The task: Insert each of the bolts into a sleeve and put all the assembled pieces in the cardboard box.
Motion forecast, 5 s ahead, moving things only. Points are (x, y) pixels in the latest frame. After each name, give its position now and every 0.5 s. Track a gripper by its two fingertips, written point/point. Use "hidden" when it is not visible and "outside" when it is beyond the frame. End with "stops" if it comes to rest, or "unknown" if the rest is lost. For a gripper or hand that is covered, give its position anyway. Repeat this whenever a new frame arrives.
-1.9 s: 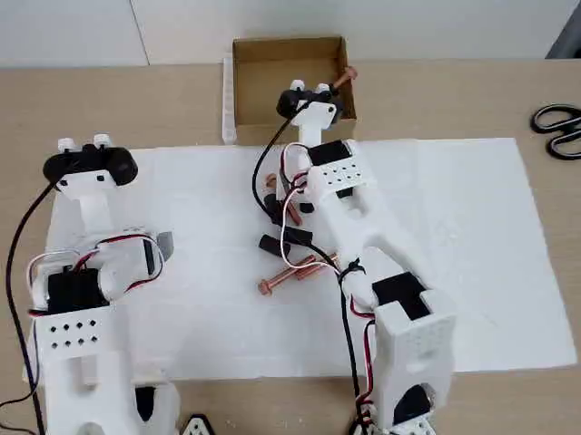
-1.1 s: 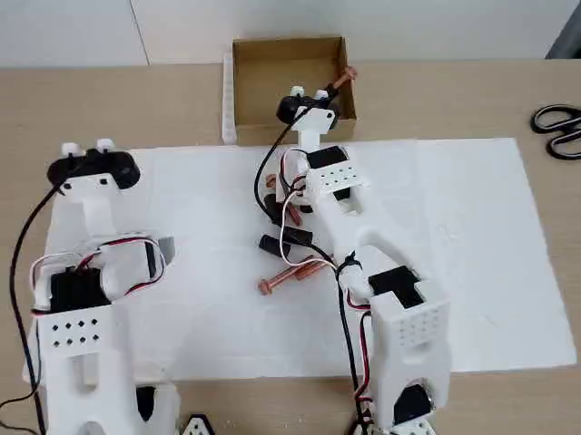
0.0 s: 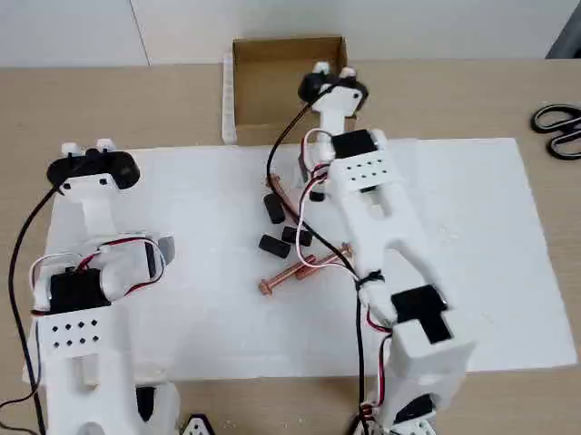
black sleeve: (316, 189) (370, 207) (374, 210) (377, 212) (379, 215) (377, 213) (376, 212) stops
right gripper: (307, 187)/(325, 186) (362, 201)/(380, 203) (365, 205)/(383, 207) (369, 208)/(386, 211) (371, 211)/(388, 215) (369, 210)/(387, 213) (368, 209)/(385, 212) (366, 209)/(384, 212) (365, 209)/(384, 212) (366, 209)/(383, 212) (367, 200)/(385, 202)

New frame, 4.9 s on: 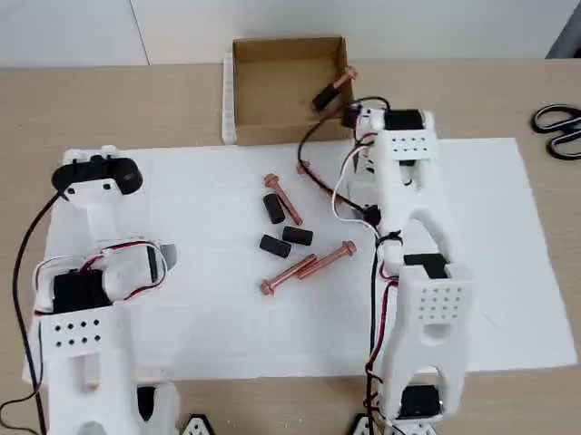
black sleeve: (371, 211) hidden (425, 184) (457, 190) (454, 198) (453, 201) (453, 201) (453, 201) (450, 200) hidden hidden
copper bolt: (320, 182) (320, 182) (320, 182) (320, 182) (320, 182) (319, 184) (315, 188) (327, 188) (273, 152) (261, 135) (230, 176)
left gripper: (142, 250)/(173, 247) (159, 219)/(190, 218) (257, 170)/(286, 169) (304, 182)/(331, 175) (303, 186)/(329, 176) (302, 185)/(322, 174) (304, 184)/(314, 177) (320, 181)/(330, 178) (268, 145)/(280, 145) (254, 128)/(267, 128) (224, 169)/(236, 168)
right gripper: (363, 208)/(380, 210) (382, 168)/(401, 170) (416, 181)/(435, 185) (448, 186)/(467, 191) (445, 194)/(464, 199) (444, 196)/(463, 201) (444, 197)/(463, 202) (444, 197)/(463, 202) (441, 196)/(460, 201) (438, 164)/(458, 169) (428, 194)/(449, 195)

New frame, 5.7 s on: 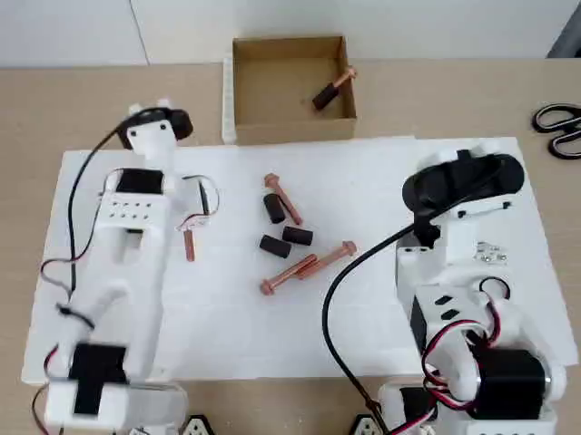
black sleeve: (426, 231) (424, 232) (424, 232) (424, 233) (416, 234) (402, 235) (369, 236) (341, 235) (323, 233) (316, 231) (315, 230)
copper bolt: (187, 233) (192, 249) (192, 249) (187, 231) (189, 214) (197, 198) (222, 181) (253, 148) (283, 131) (286, 140) (271, 153)
left gripper: (181, 226)/(192, 224) (186, 240)/(198, 239) (186, 240)/(198, 239) (180, 221)/(193, 220) (182, 204)/(195, 203) (190, 189)/(202, 187) (215, 174)/(227, 172) (247, 145)/(260, 144) (277, 129)/(291, 129) (280, 134)/(294, 135) (264, 144)/(279, 145)
right gripper: (414, 236)/(437, 231) (412, 237)/(435, 232) (412, 237)/(435, 232) (412, 237)/(435, 233) (404, 239)/(427, 234) (391, 240)/(413, 236) (359, 242)/(380, 236) (330, 241)/(351, 235) (312, 240)/(333, 232) (304, 239)/(326, 231) (303, 237)/(325, 230)

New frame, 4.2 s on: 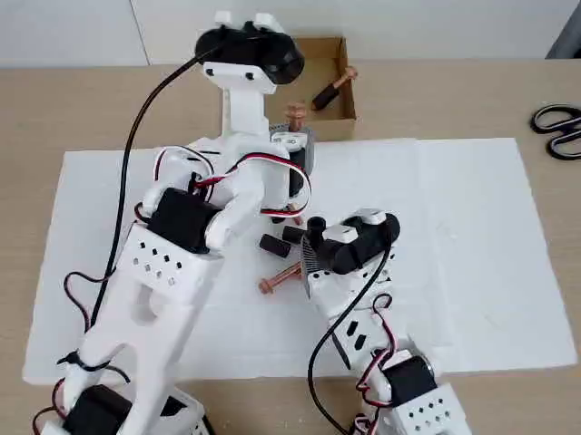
black sleeve: (316, 232) (315, 231) (315, 230) (315, 233) (313, 241) (312, 246) stops
copper bolt: (295, 132) (280, 145) (281, 160) (298, 173) (302, 179) (305, 185) (306, 194) (308, 208) (306, 217) (306, 225) (306, 227)
left gripper: (289, 128)/(303, 129) (273, 138)/(288, 139) (275, 151)/(290, 153) (292, 165)/(307, 167) (296, 171)/(310, 173) (298, 178)/(313, 180) (300, 186)/(315, 188) (301, 201)/(316, 203) (298, 210)/(313, 213) (294, 215)/(312, 219) (274, 209)/(301, 218)
right gripper: (305, 239)/(326, 231) (304, 238)/(325, 231) (304, 237)/(325, 230) (304, 240)/(325, 233) (303, 247)/(323, 238) (302, 251)/(322, 242) stops

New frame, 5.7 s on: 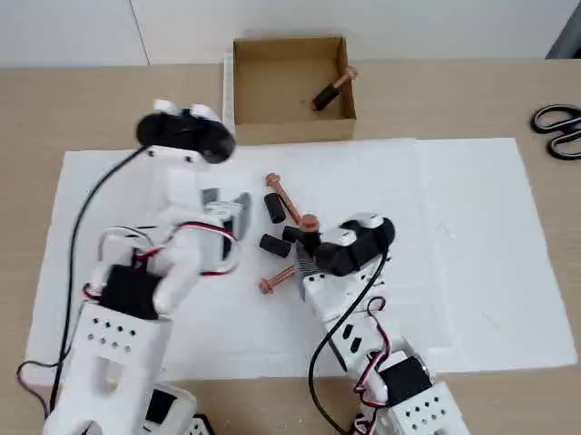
black sleeve: (310, 243) (343, 194) (352, 120) (334, 74) (317, 70) (295, 82) (268, 96) (245, 109) stops
copper bolt: (310, 234) hidden hidden hidden hidden hidden hidden (246, 97) stops
left gripper: (216, 190)/(247, 195) (163, 207)/(195, 210) (157, 223)/(189, 223) (156, 227)/(188, 227) (157, 229)/(189, 229) (158, 231)/(190, 231) (159, 233)/(191, 233) (160, 236)/(192, 236) (162, 250)/(193, 250) stops
right gripper: (300, 247)/(320, 239) (331, 198)/(353, 192) (341, 125)/(362, 119) (324, 79)/(344, 74) (307, 75)/(327, 69) (302, 93)/(324, 87) (299, 114)/(325, 109) (293, 138)/(322, 134) (272, 178)/(301, 174) (259, 208)/(287, 203) (258, 213)/(285, 207)

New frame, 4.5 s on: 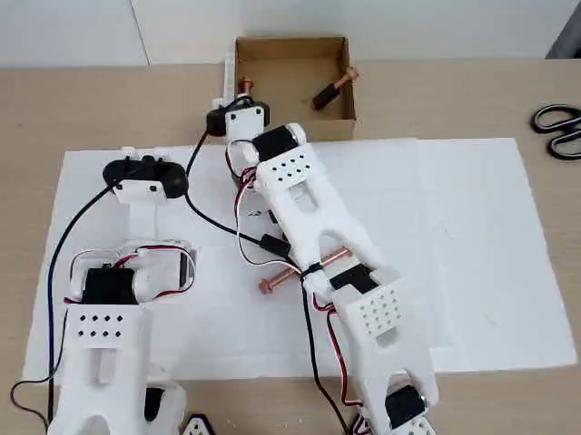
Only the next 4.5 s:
black sleeve: (274, 208) hidden (273, 209) (267, 195) (335, 166) (356, 168) stops
left gripper: (163, 252)/(193, 252) (163, 252)/(193, 252) (163, 252)/(193, 252) (163, 252)/(193, 252) (163, 216)/(193, 216) (236, 186)/(264, 179) (255, 193)/(280, 179) (264, 198)/(287, 182) (269, 196)/(284, 185) (271, 192)/(281, 187)
right gripper: (258, 210)/(286, 205) (258, 213)/(285, 207) (264, 210)/(281, 207) (258, 195)/(276, 191) (326, 165)/(344, 163) (347, 165)/(365, 166) stops

